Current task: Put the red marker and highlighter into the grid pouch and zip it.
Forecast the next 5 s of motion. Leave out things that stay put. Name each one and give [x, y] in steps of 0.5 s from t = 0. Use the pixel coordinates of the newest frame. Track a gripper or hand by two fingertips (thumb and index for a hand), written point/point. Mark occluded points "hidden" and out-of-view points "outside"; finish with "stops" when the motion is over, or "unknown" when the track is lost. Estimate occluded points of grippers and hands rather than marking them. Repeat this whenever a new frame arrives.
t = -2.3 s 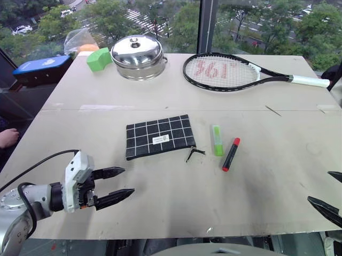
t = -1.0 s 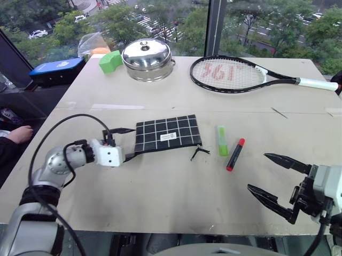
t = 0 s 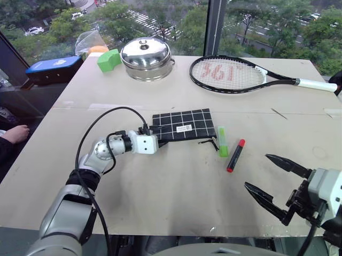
black grid pouch: [183, 126] [180, 122] [185, 121] [188, 121] [189, 120] [191, 120] [191, 118] [194, 121] [197, 125] [202, 129] [210, 130]
left gripper: [168, 127]/[172, 140] [166, 127]/[169, 133] [171, 130]/[173, 132] [173, 131]/[175, 133] [175, 131]/[176, 133] [177, 129]/[178, 131] [180, 127]/[181, 129] [183, 133]/[184, 135] [184, 140]/[185, 142] [191, 143]/[192, 146] [197, 141]/[198, 143]
right gripper: [265, 155]/[244, 182] [263, 150]/[240, 176] [223, 139]/[215, 145] [216, 134]/[212, 135] [218, 131]/[215, 132] [217, 128]/[215, 130] [210, 124]/[208, 126] [212, 128]/[210, 129] [217, 132]/[215, 134] [221, 135]/[219, 136] [209, 140]/[207, 142]
human hand: [26, 126]/[29, 130] [22, 129]/[25, 134] [16, 130]/[19, 135] stops

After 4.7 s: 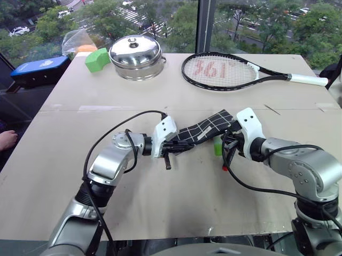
black grid pouch: [204, 131] [213, 129] [213, 126] [212, 124] [212, 124] [211, 122] [209, 122] [207, 124] [204, 120] [204, 118] [203, 117]
left gripper: [193, 144]/[194, 146] [198, 139]/[199, 142] [200, 138]/[201, 140] [199, 134]/[200, 136] [198, 134]/[199, 136] [197, 133]/[198, 135] [198, 132]/[199, 134] [197, 132]/[198, 134] [192, 128]/[193, 130] [189, 125]/[190, 128] [188, 124]/[189, 126]
right gripper: [223, 135]/[221, 137] [202, 142]/[200, 144] [203, 139]/[199, 143] [221, 133]/[214, 139] [228, 128]/[225, 130] [223, 126]/[221, 128] [222, 124]/[220, 127] [200, 126]/[199, 132] [216, 123]/[213, 132] [232, 133]/[220, 143] [235, 150]/[226, 158]

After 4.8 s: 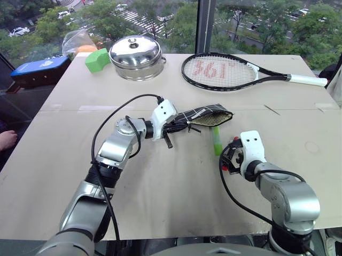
black grid pouch: [203, 117] [202, 117] [203, 117] [204, 118] [206, 119] [208, 120] [195, 114] [185, 108] [203, 116] [208, 118] [213, 122]
red and black marker: [231, 155] [234, 152] [229, 153] [232, 151] [234, 136] hidden hidden [187, 108] [203, 116] hidden hidden
green highlighter: [217, 140] [217, 140] [217, 140] [217, 140] [210, 142] [205, 143] [205, 142] [213, 141] [232, 126] [223, 124] [219, 123]
left gripper: [188, 124]/[189, 126] [187, 124]/[188, 126] [188, 125]/[189, 127] [188, 126]/[189, 128] [191, 126]/[192, 128] [195, 127]/[196, 129] [182, 119]/[184, 121] [171, 113]/[172, 115] [186, 119]/[187, 122] [195, 125]/[196, 128] [201, 129]/[203, 131]
right gripper: [233, 148]/[222, 158] [237, 154]/[231, 159] [231, 147]/[226, 149] [234, 150]/[229, 152] [230, 134]/[227, 137] [215, 122]/[213, 128] [205, 127]/[196, 139] [216, 136]/[205, 147] [239, 129]/[237, 133] [230, 119]/[229, 127] [225, 113]/[221, 127]

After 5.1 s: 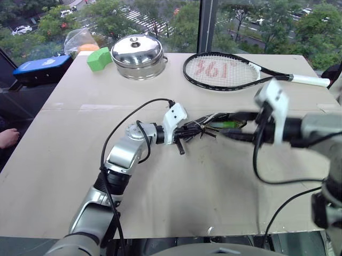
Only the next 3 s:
black grid pouch: [214, 124] [216, 123] [215, 123] [214, 125] [217, 124] [215, 128] [214, 131]
left gripper: [201, 128]/[203, 130] [201, 126]/[202, 128] [198, 125]/[199, 127] [196, 126]/[197, 128] [201, 127]/[202, 129] [187, 131]/[192, 145] [165, 140]/[173, 161]
right gripper: [227, 116]/[220, 133] [206, 128]/[200, 135] [199, 129]/[196, 132] [199, 128]/[196, 131] [238, 127]/[236, 129] [280, 139]/[266, 149] [306, 153]/[284, 173]

